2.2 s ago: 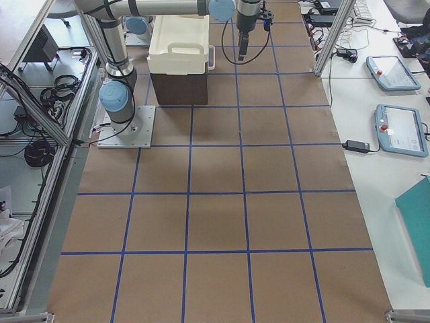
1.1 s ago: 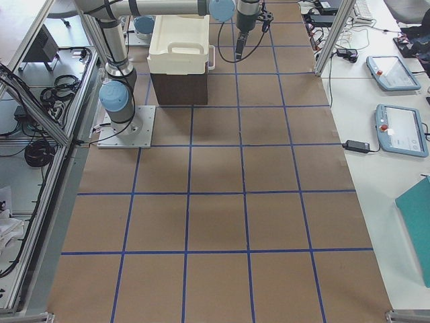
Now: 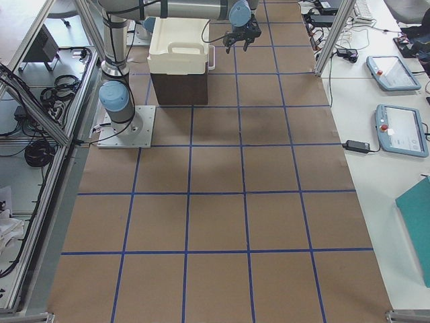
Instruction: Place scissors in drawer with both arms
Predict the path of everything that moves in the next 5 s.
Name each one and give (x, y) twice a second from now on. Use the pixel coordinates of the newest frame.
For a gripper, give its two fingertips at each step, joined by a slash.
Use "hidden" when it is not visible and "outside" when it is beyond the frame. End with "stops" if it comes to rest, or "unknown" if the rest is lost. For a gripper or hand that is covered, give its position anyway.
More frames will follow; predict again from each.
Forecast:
robot's left gripper: outside (246, 1)/(233, 1) (246, 4)/(234, 4) (248, 9)/(235, 8) (249, 11)/(237, 11) (248, 12)/(237, 12) (246, 13)/(238, 13) (245, 12)/(240, 12) (246, 11)/(241, 11) (247, 8)/(243, 9) (249, 5)/(245, 6)
robot's right gripper: (244, 51)/(228, 53) (240, 55)/(224, 53) (233, 59)/(218, 55) (230, 60)/(214, 55) (228, 61)/(213, 56) (226, 62)/(212, 56) (226, 63)/(211, 57) (225, 64)/(211, 58) (225, 65)/(210, 58) (226, 66)/(212, 60) (231, 65)/(216, 60)

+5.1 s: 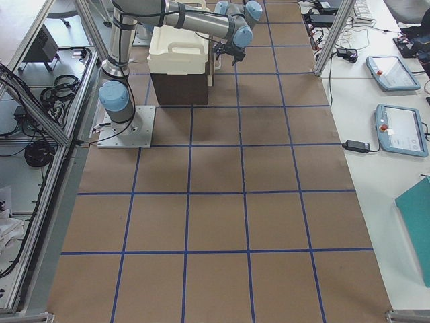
wooden drawer with white handle: (196, 61) (201, 61) (205, 61) (209, 61) (212, 62) (214, 62) (217, 62) (220, 62) (222, 63) stops
robot's left gripper: (249, 5)/(245, 6) (249, 5)/(245, 5) (250, 3)/(245, 4) (249, 3)/(244, 4) (246, 4)/(241, 4) (240, 1)/(234, 1) outside stops
robot's right gripper: (232, 65)/(217, 60) (237, 62)/(222, 59) (241, 62)/(225, 60) (245, 62)/(230, 60) (248, 62)/(233, 61) (251, 64)/(236, 62) (254, 64)/(239, 63) (257, 64)/(242, 63) (259, 64)/(244, 64) (261, 66)/(245, 65) (263, 65)/(247, 65)

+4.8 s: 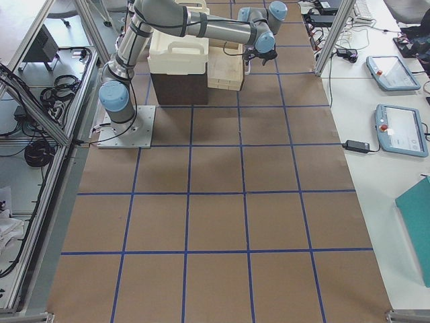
orange-handled scissors: hidden hidden hidden hidden hidden hidden (228, 45) (227, 51) (225, 54) (224, 56) (222, 57)
robot's left gripper: outside outside outside (238, 7)/(232, 7) (235, 22)/(229, 22) (234, 35)/(228, 35) (230, 44)/(224, 44) (229, 51)/(223, 51) (227, 54)/(221, 54) (226, 55)/(220, 55) (225, 56)/(219, 56)
robot's right gripper: (262, 65)/(247, 65) (263, 63)/(248, 63) (265, 56)/(252, 61) (266, 57)/(259, 68) (263, 52)/(262, 65) (261, 46)/(259, 59) (260, 44)/(259, 57) (261, 42)/(260, 56) stops

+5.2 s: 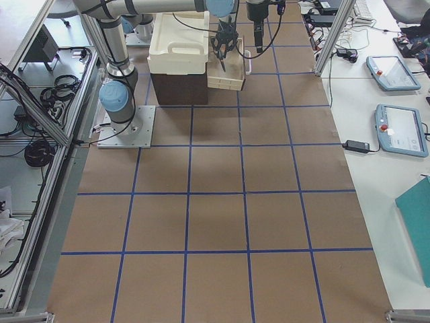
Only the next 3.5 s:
robot's left gripper: (224, 58)/(217, 58) (226, 58)/(215, 57) (235, 44)/(223, 44) (244, 15)/(230, 17) outside outside outside outside
robot's right gripper: (261, 39)/(260, 53) (261, 39)/(260, 53) (260, 37)/(259, 51) (259, 38)/(258, 52) (258, 39)/(257, 53) (256, 43)/(255, 56) (254, 44)/(253, 58) (252, 40)/(251, 53)

